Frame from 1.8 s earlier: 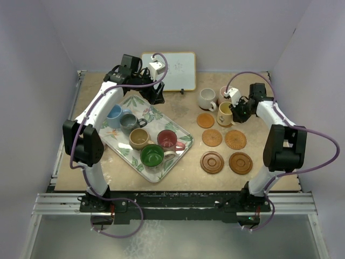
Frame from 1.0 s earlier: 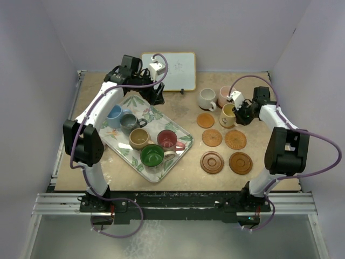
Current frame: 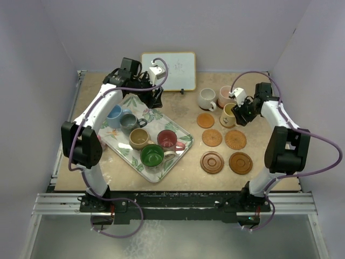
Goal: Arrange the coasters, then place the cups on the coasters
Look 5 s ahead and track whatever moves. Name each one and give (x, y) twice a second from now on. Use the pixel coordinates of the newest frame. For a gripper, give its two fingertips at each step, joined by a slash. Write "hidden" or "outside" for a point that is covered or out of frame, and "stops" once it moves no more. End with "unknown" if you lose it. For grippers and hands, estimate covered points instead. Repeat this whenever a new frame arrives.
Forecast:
light blue mug: (115, 116) (115, 116) (115, 116) (115, 116) (115, 116) (117, 113) (131, 91) (171, 107) (189, 114) (192, 118) (205, 128)
robot's left gripper: (154, 95)/(162, 106) (123, 94)/(136, 102) (100, 101)/(115, 105) (97, 109)/(108, 112) (102, 113)/(110, 116) (107, 112)/(109, 112) (127, 85)/(129, 87) (177, 102)/(179, 103) (183, 109)/(185, 111) (184, 109)/(185, 111) (173, 95)/(182, 104)
robot's right gripper: (237, 123)/(244, 116) (242, 114)/(251, 107) (240, 116)/(250, 110) (240, 120)/(250, 115) (236, 132)/(245, 127) (225, 129)/(233, 122) (207, 114)/(214, 104) (201, 123)/(209, 106) (198, 123)/(204, 111) (199, 119)/(200, 117) (218, 131)/(220, 129)

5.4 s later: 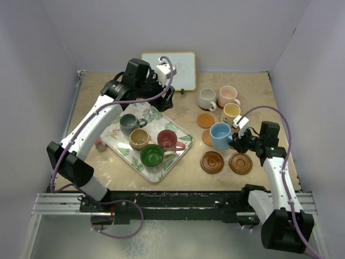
light blue mug: (221, 136) (225, 128) (219, 125) (210, 121) (208, 119) (207, 115) (206, 114) (205, 113) stops
robot's left gripper: (162, 95)/(173, 106) (159, 99)/(170, 110) (160, 98)/(171, 109) (160, 98)/(171, 109) (160, 98)/(171, 109) (160, 100)/(170, 110) stops
robot's right gripper: (229, 142)/(231, 139) (232, 135)/(234, 132) (229, 132)/(231, 130) (217, 127)/(219, 125) (213, 124)/(216, 122) (212, 121)/(215, 119) (211, 120)/(213, 118) stops

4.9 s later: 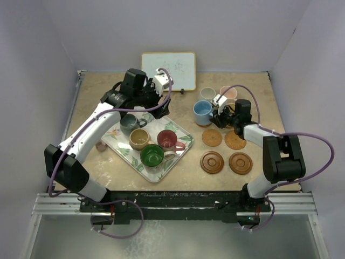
dark grey mug: (131, 124) (131, 124) (131, 124) (131, 124) (131, 124) (131, 124) (130, 124) (133, 122) (138, 107) (168, 106) (180, 116)
robot's left gripper: (159, 101)/(169, 112) (159, 101)/(169, 113) (159, 102)/(169, 113) (149, 108)/(159, 120) (111, 106)/(124, 113) (119, 112)/(127, 118) (126, 113)/(130, 117) (129, 115)/(130, 116) (131, 99)/(132, 100) (167, 93)/(167, 95) (184, 112)/(184, 113)
robot's right gripper: (210, 119)/(212, 117) (211, 120)/(213, 117) (212, 122)/(215, 119) (216, 110)/(221, 104) (222, 120)/(228, 114) (222, 125)/(229, 119) (223, 125)/(229, 119) (223, 125)/(229, 120) (218, 107)/(225, 102) (203, 111)/(211, 98) (196, 128)/(199, 117)

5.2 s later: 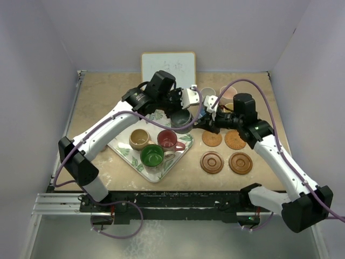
dark grey mug: (183, 121) (191, 120) (198, 116) (200, 115) (200, 116) (200, 117) (198, 115) (195, 111) (196, 111) (197, 113) (199, 114)
robot's left gripper: (183, 109)/(184, 111) (182, 100)/(187, 109) (173, 99)/(185, 105) (176, 102)/(188, 106) (180, 103)/(192, 106) (189, 113)/(195, 114) (191, 113)/(192, 113) (186, 104)/(188, 104) (190, 105)/(191, 106) stops
robot's right gripper: (196, 124)/(196, 122) (203, 124)/(204, 121) (209, 119)/(210, 116) (210, 119)/(211, 117) (209, 119)/(211, 116) (209, 119)/(211, 116) (206, 119)/(208, 116) (206, 111)/(216, 102) (202, 105)/(212, 100) (201, 106)/(210, 103) (204, 106)/(208, 105)

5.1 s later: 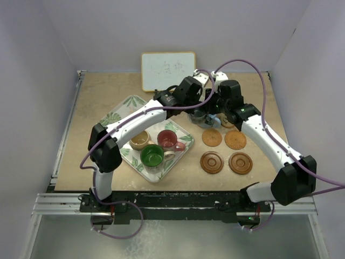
dark grey mug: (199, 114) (201, 116) (205, 120) (210, 127) (221, 134) (234, 141) (235, 137) stops
robot's left gripper: (192, 105)/(193, 106) (195, 106)/(196, 107) (201, 110)/(203, 111) (215, 107)/(217, 110) (190, 104)/(194, 109) (178, 100)/(183, 107) (177, 100)/(183, 109) (178, 101)/(184, 110) (178, 101)/(184, 111) (177, 102)/(184, 111) (165, 107)/(173, 119)
robot's right gripper: (204, 106)/(208, 105) (206, 105)/(210, 105) (211, 110)/(215, 109) (219, 122)/(220, 122) (232, 127)/(232, 126) (238, 131)/(238, 131) (237, 126)/(237, 126) (240, 126)/(240, 126) (241, 127)/(241, 127) (241, 129)/(242, 127) (242, 127)/(248, 119)

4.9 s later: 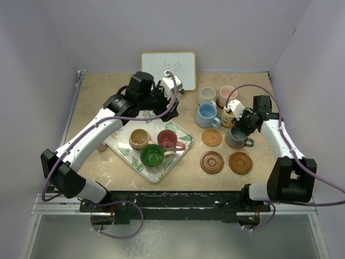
tan mug: (140, 139) (140, 139) (140, 139) (140, 139) (140, 136) (136, 123) (141, 112) (179, 104) (207, 124) (212, 130) (213, 133)
robot's left gripper: (170, 103)/(178, 114) (149, 116)/(159, 128) (133, 116)/(144, 127) (128, 123)/(136, 130) (133, 131)/(135, 133) (128, 126)/(129, 127) (129, 98)/(130, 100) (173, 92)/(175, 94) (202, 115)/(203, 116) (209, 121)/(210, 123) (209, 123)/(210, 124)
robot's right gripper: (241, 130)/(245, 125) (233, 124)/(242, 114) (203, 131)/(209, 119) (189, 129)/(195, 116) (192, 130)/(198, 117) (197, 126)/(205, 114) (219, 114)/(232, 104) (240, 109)/(261, 104) (248, 109)/(271, 105) stops

